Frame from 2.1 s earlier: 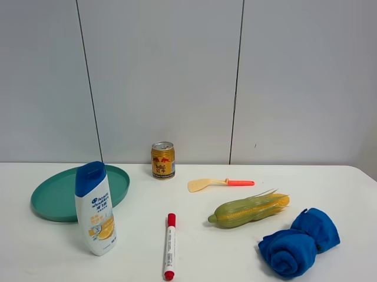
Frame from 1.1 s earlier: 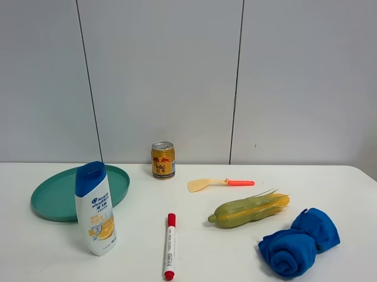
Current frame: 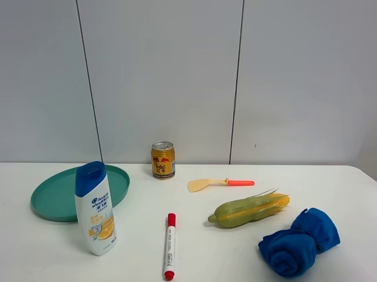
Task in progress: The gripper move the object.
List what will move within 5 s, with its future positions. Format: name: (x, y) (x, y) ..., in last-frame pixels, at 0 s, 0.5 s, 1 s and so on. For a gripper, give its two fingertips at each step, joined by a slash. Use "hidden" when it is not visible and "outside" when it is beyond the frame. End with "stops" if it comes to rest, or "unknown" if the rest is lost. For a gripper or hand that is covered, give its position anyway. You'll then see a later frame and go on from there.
black robot gripper: outside outside (353, 207)/(376, 235) (324, 177)/(376, 204) (303, 180)/(373, 214) (299, 195)/(372, 230) (289, 203)/(357, 237) (274, 215)/(337, 248) (273, 230)/(337, 261) (272, 232)/(333, 262) (275, 236)/(329, 264)

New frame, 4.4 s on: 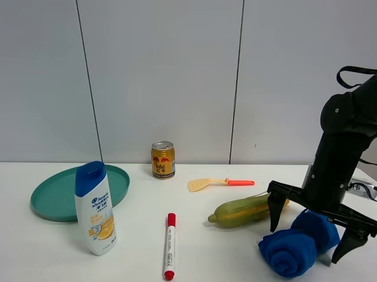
rolled blue towel: (299, 243) (299, 243) (300, 244) (286, 198) (271, 152) (239, 135) (196, 139) (177, 164) (161, 184) (155, 191) (151, 192)
black robot gripper: (272, 231)/(333, 262) (273, 235)/(331, 264) (291, 242)/(317, 259) (272, 194)/(301, 207) (253, 146)/(285, 155) (223, 129)/(252, 137) (185, 134)/(206, 142) (168, 158)/(187, 165) (154, 179)/(171, 185) (149, 185)/(166, 192) (144, 186)/(162, 194)

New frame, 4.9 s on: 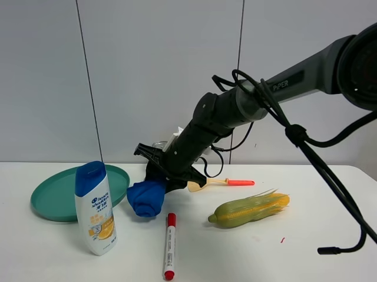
black robot gripper: (145, 186)/(162, 194) (141, 185)/(164, 195) (136, 184)/(168, 199) (132, 173)/(169, 190) (145, 127)/(188, 140) (211, 85)/(254, 78) (278, 41)/(325, 25) (357, 47)/(372, 35) outside outside outside

